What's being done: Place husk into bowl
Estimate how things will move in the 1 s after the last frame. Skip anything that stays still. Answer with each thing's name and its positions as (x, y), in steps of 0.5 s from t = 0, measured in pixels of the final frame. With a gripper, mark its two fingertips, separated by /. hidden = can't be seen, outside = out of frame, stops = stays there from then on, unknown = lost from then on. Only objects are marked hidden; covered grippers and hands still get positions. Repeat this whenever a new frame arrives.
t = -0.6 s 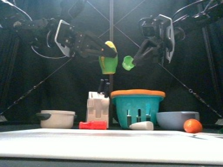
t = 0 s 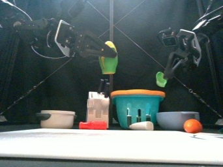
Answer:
green corn husk piece: (161, 79) (185, 106) (185, 108)
right gripper: (164, 77)/(166, 78) (188, 104)/(190, 105) (187, 106)/(190, 107)

